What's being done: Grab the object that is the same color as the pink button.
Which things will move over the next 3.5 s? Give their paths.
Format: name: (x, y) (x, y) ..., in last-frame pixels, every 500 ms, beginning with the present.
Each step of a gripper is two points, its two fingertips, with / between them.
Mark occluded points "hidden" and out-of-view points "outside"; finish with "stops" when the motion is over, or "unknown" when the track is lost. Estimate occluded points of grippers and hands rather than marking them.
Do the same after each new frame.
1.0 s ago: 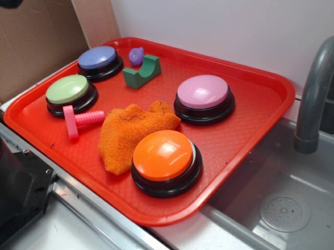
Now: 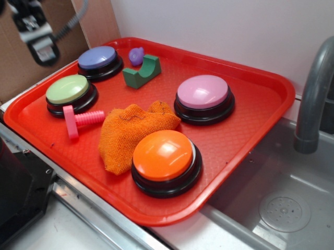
robot's right gripper: (47, 42)/(57, 61) (93, 83)/(96, 104) (98, 103)/(100, 125) (96, 108)/(97, 129) (102, 116)/(103, 137) (96, 119)/(96, 141) (98, 124)/(96, 138) (102, 107)/(103, 119)

